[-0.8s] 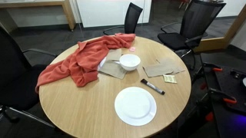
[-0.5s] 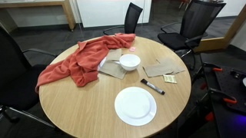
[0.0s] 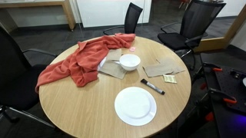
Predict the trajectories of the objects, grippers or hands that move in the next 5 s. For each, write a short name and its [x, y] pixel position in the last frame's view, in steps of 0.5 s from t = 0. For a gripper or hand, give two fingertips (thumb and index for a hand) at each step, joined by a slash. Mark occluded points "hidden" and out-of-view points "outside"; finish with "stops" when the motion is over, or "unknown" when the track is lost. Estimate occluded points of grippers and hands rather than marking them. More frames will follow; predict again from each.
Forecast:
black and grey marker: [153, 87] [153, 87] [153, 87] [153, 87] [153, 87] [153, 87] [153, 87] [153, 87] [153, 87] [151, 84] [149, 82]
gripper: outside outside/[190, 5] [189, 16]/[189, 25] [178, 35]/[177, 44] [168, 51]/[165, 61] [162, 63]/[157, 73] [161, 72]/[155, 83] [158, 73]/[151, 84] [154, 74]/[147, 84] [151, 78]/[146, 84] [148, 80]/[146, 83]

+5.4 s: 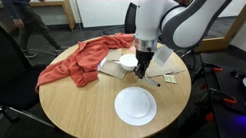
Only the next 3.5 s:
black and grey marker: [148, 80] [140, 62] [132, 48] [128, 49] [126, 52] [126, 56] [126, 58] [126, 59]
human hand on the left: [23, 27]/[21, 29] [62, 20]/[60, 22] [95, 14]/[93, 16] outside outside outside outside outside
human hand on the right: [44, 1]/[42, 2] [77, 1]/[75, 2] [106, 1]/[104, 2] outside outside outside outside outside
gripper: [142, 76]/[141, 78] [132, 56]/[130, 58] [128, 42]/[125, 44] [124, 43]/[122, 44] [123, 47]/[120, 49] [123, 51]/[121, 52] [124, 51]/[120, 55] [126, 46]/[116, 53]

